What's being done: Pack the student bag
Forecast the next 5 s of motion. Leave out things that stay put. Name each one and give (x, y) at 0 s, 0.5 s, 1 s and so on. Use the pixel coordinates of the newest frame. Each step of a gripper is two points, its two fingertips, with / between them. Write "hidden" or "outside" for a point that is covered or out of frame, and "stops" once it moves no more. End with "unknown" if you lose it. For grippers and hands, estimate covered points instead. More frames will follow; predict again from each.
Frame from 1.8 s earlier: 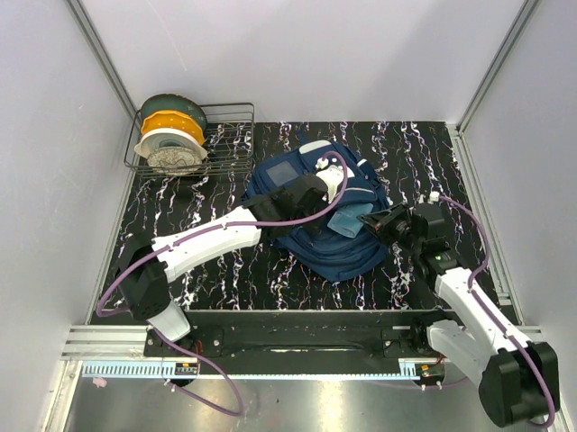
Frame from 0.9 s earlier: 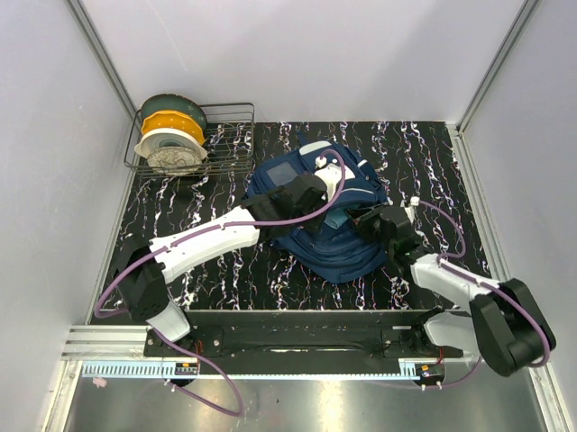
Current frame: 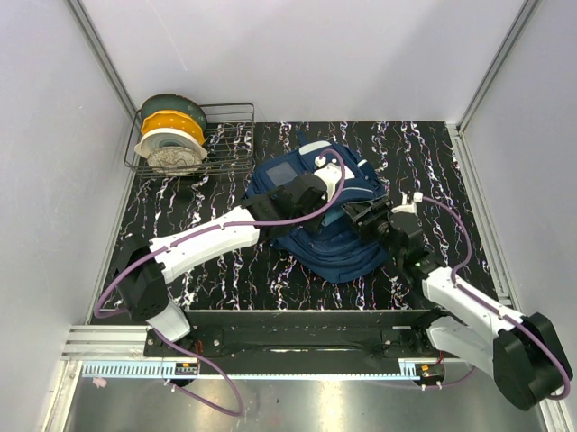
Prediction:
left gripper: (317, 228)/(321, 224) (313, 224)/(317, 205) (309, 221)/(312, 189) (307, 222)/(306, 190) (306, 223)/(306, 193) (304, 222)/(302, 207) (317, 226)/(314, 201) (323, 225)/(317, 194) (324, 219)/(314, 187) stops
right gripper: (343, 208)/(382, 197) (360, 224)/(398, 213) (370, 236)/(407, 224) (358, 234)/(394, 216) (363, 244)/(399, 227) (366, 250)/(377, 242) (375, 228)/(392, 208) (369, 226)/(391, 199) (351, 238)/(377, 210) (337, 246)/(357, 215) (324, 251)/(337, 231)

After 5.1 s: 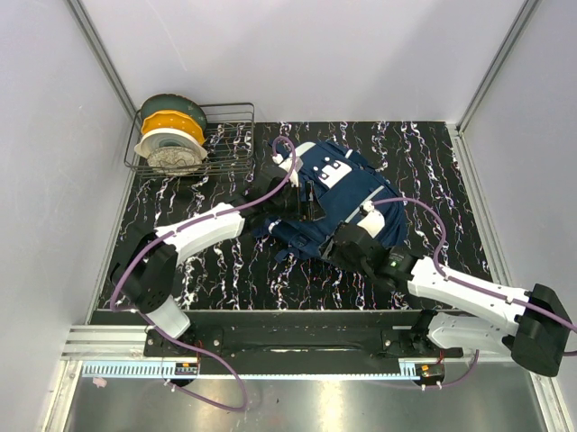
left gripper: (325, 216)/(312, 185) (325, 219)/(313, 186) (324, 219)/(312, 187) (323, 220)/(312, 187) (322, 220)/(311, 187) (322, 220)/(311, 187) (322, 220)/(311, 187) (322, 220)/(311, 187) (322, 220)/(311, 187) (321, 220)/(312, 187) (323, 218)/(317, 198)
right gripper: (321, 253)/(332, 235) (319, 248)/(326, 237) (318, 245)/(323, 236) (316, 243)/(321, 236) (314, 242)/(318, 235) (315, 241)/(319, 234) (316, 240)/(320, 234) (314, 240)/(319, 233) (312, 240)/(317, 234) (315, 239)/(319, 233) (321, 238)/(325, 233)

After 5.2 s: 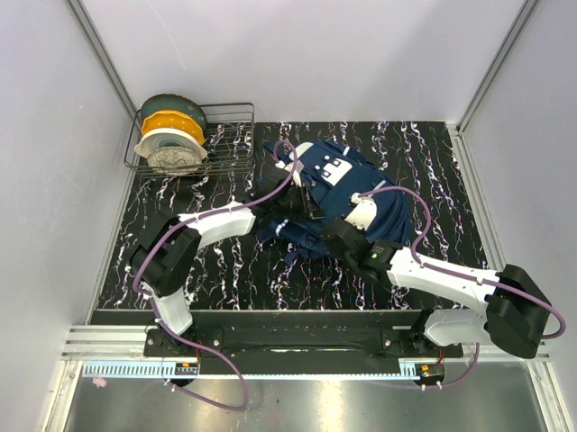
navy blue backpack: (334, 201) (331, 203) (322, 205) (320, 205) (320, 205) (320, 205) (319, 204) (318, 202) stops
left gripper: (325, 217)/(320, 210) (320, 215)/(316, 210) (306, 214)/(303, 209) stops
right gripper: (323, 238)/(326, 233) (338, 238)/(341, 235) (354, 243)/(356, 238) (333, 253)/(342, 228) (323, 256)/(336, 224) (318, 253)/(331, 223) (316, 249)/(326, 227) (316, 244)/(321, 233) (311, 233)/(315, 228) (309, 230)/(313, 225) (316, 230)/(320, 226)

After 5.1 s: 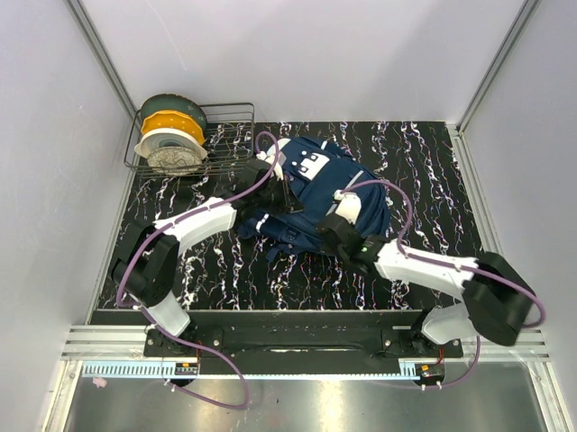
navy blue backpack: (316, 199) (317, 204) (316, 206) (317, 206) (317, 206) (322, 207) (338, 205) (333, 209) (322, 210) stops
left gripper: (305, 211)/(302, 206) (310, 214)/(307, 210) (310, 217)/(304, 201) (314, 222)/(298, 190) (330, 218)/(300, 192) (326, 228)/(315, 220) (324, 217)/(320, 212) (303, 216)/(300, 212) (291, 220)/(281, 206) (294, 228)/(267, 198) (305, 228)/(275, 202)
right gripper: (317, 230)/(321, 226) (347, 240)/(351, 236) (351, 242)/(355, 238) (350, 244)/(354, 239) (352, 243)/(355, 239) (352, 247)/(356, 243) (343, 247)/(347, 243) (342, 248)/(346, 243) (351, 245)/(355, 240) (347, 247)/(351, 243) (344, 248)/(348, 244)

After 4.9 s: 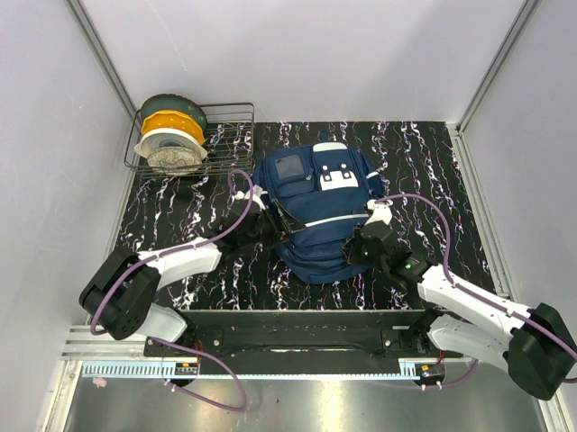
navy blue backpack: (320, 210) (321, 210) (321, 210) (313, 211) (307, 212) (307, 212) (307, 212) (312, 209) (326, 202) stops
left gripper: (305, 228)/(275, 202) (303, 228)/(279, 207) (297, 230)/(289, 222) (281, 221)/(277, 217) (269, 220)/(252, 202) (270, 223)/(241, 196) (280, 229)/(251, 209) (279, 230)/(270, 222) (281, 206)/(275, 200) (290, 209)/(273, 196) (299, 211)/(272, 191)

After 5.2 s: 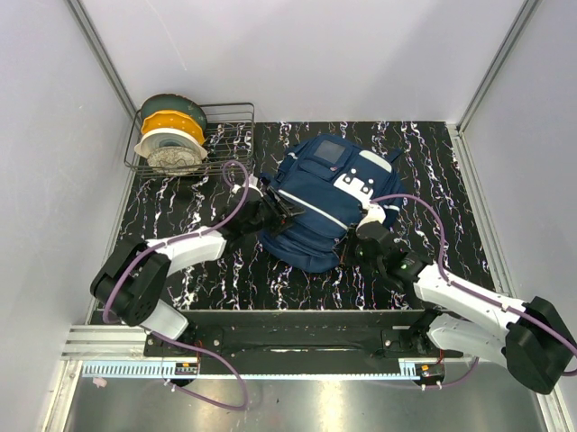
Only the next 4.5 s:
navy blue backpack: (328, 202) (328, 202) (324, 204) (318, 205) (314, 207) (312, 209) (312, 209) (313, 208) (316, 211) (318, 212)
left gripper: (303, 212)/(271, 189) (298, 215)/(282, 202) (290, 216)/(283, 211) (282, 217)/(276, 212) (278, 218)/(263, 203) (272, 216)/(246, 187) (262, 218)/(242, 189) (253, 223)/(238, 193) (250, 224)/(236, 193) (262, 216)/(248, 186)
right gripper: (338, 247)/(342, 242) (341, 247)/(345, 242) (343, 244)/(346, 240) (344, 241)/(356, 223) (345, 238)/(369, 210) (342, 235)/(378, 211) (331, 231)/(365, 207) (334, 231)/(358, 214) (347, 232)/(361, 207) (354, 236)/(373, 206)

